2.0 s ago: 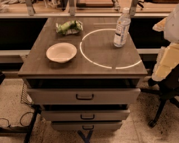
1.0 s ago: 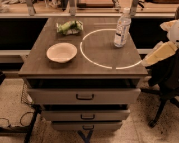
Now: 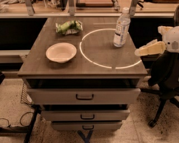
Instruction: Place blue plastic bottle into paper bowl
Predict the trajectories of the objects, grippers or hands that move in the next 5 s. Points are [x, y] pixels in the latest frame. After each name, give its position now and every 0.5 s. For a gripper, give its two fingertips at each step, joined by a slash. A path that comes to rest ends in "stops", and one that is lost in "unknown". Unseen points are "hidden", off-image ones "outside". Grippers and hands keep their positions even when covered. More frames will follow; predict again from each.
clear plastic bottle with blue label: [122, 29] [122, 29] [122, 29] [122, 29] [122, 29] [122, 29] [122, 29] [121, 28] [121, 27] [121, 24] [119, 17]
robot gripper: [136, 53]/[159, 28] [135, 52]/[158, 27] [129, 47]/[151, 23] [124, 40]/[144, 19] [120, 35]/[138, 18] [117, 33]/[134, 19] [113, 30]/[125, 20] [114, 28]/[122, 21] [114, 26]/[121, 20] [114, 23]/[121, 18] [113, 15]/[119, 11]

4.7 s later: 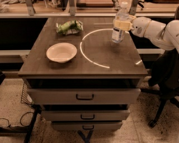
clear plastic bottle with blue label: [121, 24] [119, 14] [117, 4] [106, 3] [91, 7] [80, 12] [70, 19] [63, 27] [61, 29] [59, 31] [60, 33]
robot gripper: [114, 23]/[121, 17] [112, 11]/[118, 8] [109, 0]/[116, 0] [98, 0]/[105, 0] [82, 2]/[89, 0] [70, 7]/[78, 3] [60, 16]/[68, 10] [53, 26]/[61, 19] [51, 27]/[59, 21] [49, 30]/[57, 23] [50, 32]/[58, 26]

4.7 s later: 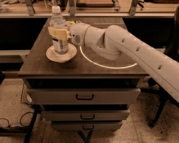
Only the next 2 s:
clear plastic bottle with blue label: [59, 32] [60, 34] [61, 37] [60, 39] [59, 39]
robot gripper: [49, 30]/[57, 24] [51, 33]/[59, 26] [51, 36]/[59, 29] [51, 38]/[59, 32] [50, 38]/[58, 32]

